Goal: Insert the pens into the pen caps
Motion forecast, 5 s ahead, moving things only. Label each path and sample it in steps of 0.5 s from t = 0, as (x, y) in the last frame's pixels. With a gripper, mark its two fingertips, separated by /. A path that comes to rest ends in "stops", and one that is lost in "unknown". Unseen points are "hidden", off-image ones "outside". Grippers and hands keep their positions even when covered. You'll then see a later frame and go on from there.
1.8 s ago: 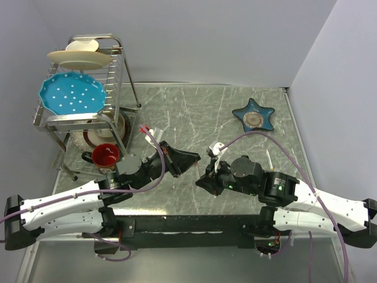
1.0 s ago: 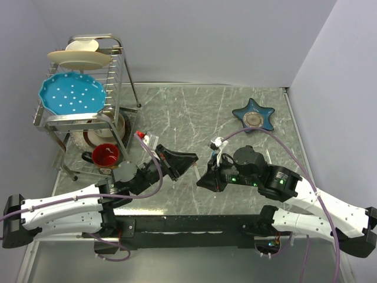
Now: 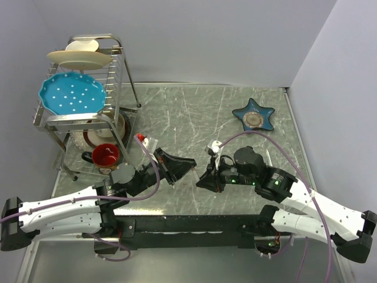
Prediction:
white pen with pink cap: (196, 176) (198, 177) (196, 175) (194, 165) (196, 152) (193, 155) (182, 153) (180, 153) stops
robot's left gripper: (197, 167)/(197, 167) (197, 165)/(198, 165) (193, 166)/(194, 166) (197, 155)/(197, 155) (200, 138)/(200, 138) (195, 142)/(199, 143) (182, 136)/(199, 138) (172, 138)/(189, 142) (167, 143)/(183, 150) (175, 149)/(186, 159) (177, 150)/(188, 160)
robot's right gripper: (196, 181)/(197, 179) (199, 179)/(200, 178) (198, 182)/(198, 180) (206, 174)/(208, 167) (215, 174)/(223, 164) (222, 173)/(231, 164) (229, 161)/(243, 160) (255, 147)/(269, 154) (265, 156)/(275, 160) (261, 153)/(271, 155) (266, 154)/(267, 154)

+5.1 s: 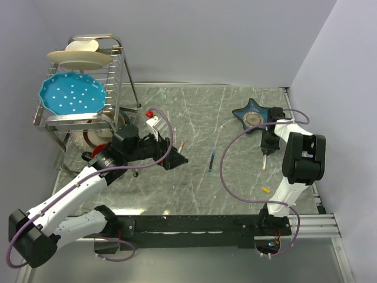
white pen with yellow tip: (265, 160) (239, 149) (196, 149) (193, 143) (191, 147) (187, 141) (177, 138) (171, 143) (171, 142) (170, 142) (167, 142)
robot's left gripper: (177, 150)/(187, 160) (175, 148)/(186, 155) (182, 149)/(190, 154) (185, 150)/(192, 153) (193, 153)/(193, 153) (188, 149)/(188, 149) (176, 146)/(177, 146) (171, 152)/(171, 152) (170, 151)/(170, 152) stops
robot's right gripper: (265, 154)/(266, 154) (240, 141)/(241, 141) (196, 137)/(197, 137) (195, 133)/(196, 133) (193, 136)/(194, 136) (233, 121)/(240, 128) (272, 158)/(276, 166) (266, 179)/(267, 189) (271, 174)/(271, 186) (268, 181)/(269, 192) (264, 190)/(265, 197)

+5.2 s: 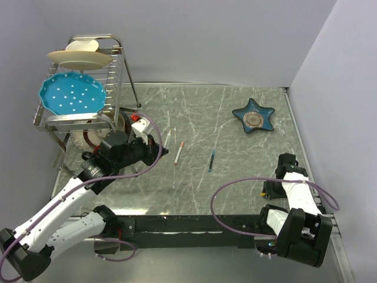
white pen with yellow tip: (166, 143) (168, 145) (173, 149) (185, 152) (201, 164) (202, 163) (202, 164) (205, 164) (208, 164) (210, 166) (211, 168)
yellow pen cap: (264, 194) (259, 179) (247, 160) (218, 148) (220, 140) (220, 141) (217, 140) (215, 143) (216, 146) (219, 148) (220, 147)
robot's left gripper: (167, 150)/(167, 150) (168, 152)/(168, 152) (174, 155)/(174, 155) (184, 157)/(184, 157) (202, 172)/(202, 172) (203, 170)/(203, 170) (203, 171)/(204, 171) (207, 171)/(207, 171) (209, 170)/(209, 170) (210, 173)/(210, 173) (212, 175)/(212, 176)
robot's right gripper: (265, 193)/(265, 197) (262, 171)/(262, 171) (251, 158)/(251, 158) (216, 147)/(216, 147) (220, 139)/(221, 139) (220, 140)/(220, 140) (216, 138)/(216, 138) (215, 143)/(215, 143) (216, 145)/(216, 145) (218, 147)/(219, 147) (220, 145)/(220, 145)

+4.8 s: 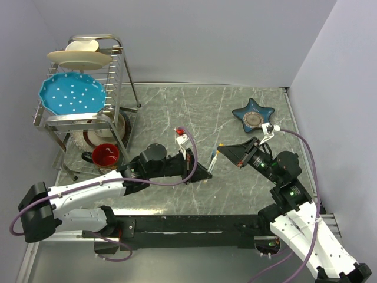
white pen with yellow tip: (211, 167) (211, 168) (211, 168) (213, 169) (211, 162) (196, 166) (189, 172) (190, 174) (194, 174) stops
yellow pen cap: (220, 148) (220, 146) (219, 151) (220, 155) (217, 148) (200, 152) (193, 159) (195, 161) (199, 160) (200, 159) hidden
robot's left gripper: (211, 175)/(211, 175) (211, 175)/(211, 175) (211, 175)/(211, 175) (212, 176)/(212, 176) (213, 168)/(213, 168) (192, 175)/(192, 175) (191, 180)/(191, 180) (192, 180)/(192, 180) (196, 181)/(196, 181) stops
robot's right gripper: (219, 147)/(219, 147) (219, 145)/(219, 145) (218, 150)/(218, 150) (218, 155)/(218, 155) (218, 162)/(220, 159) (216, 157)/(218, 151) (190, 152)/(193, 146) (189, 158)/(190, 156) (192, 163)/(193, 162) (193, 163)/(198, 153) (192, 157)/(196, 149)

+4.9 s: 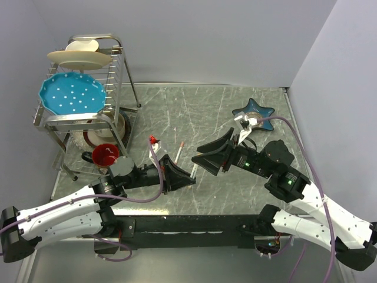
white pen with yellow tip: (194, 172) (197, 174) (200, 175) (200, 179) (199, 181) (199, 181) (198, 181) (198, 178) (196, 154) (197, 149) (198, 159)
yellow pen cap: hidden hidden (206, 162) (205, 166) (204, 168) (204, 168) (204, 169) (205, 167) (200, 141) (200, 136) hidden
robot's left gripper: (195, 179)/(195, 180) (197, 179)/(197, 180) (202, 179)/(202, 179) (200, 183)/(200, 183) (199, 183)/(199, 183) (199, 183)/(199, 184) (199, 186)/(199, 186) (199, 181)/(199, 181) (197, 150)/(197, 150) (199, 147)/(200, 147) (195, 163)/(200, 163)
robot's right gripper: (193, 157)/(197, 148) (193, 155)/(193, 155) (201, 157)/(201, 157) (200, 161)/(201, 160) (199, 163)/(199, 162) (198, 164)/(198, 164) (195, 167)/(196, 167) (201, 164)/(201, 163) (194, 175)/(202, 171) (219, 166)/(230, 165) (223, 168)/(236, 168)

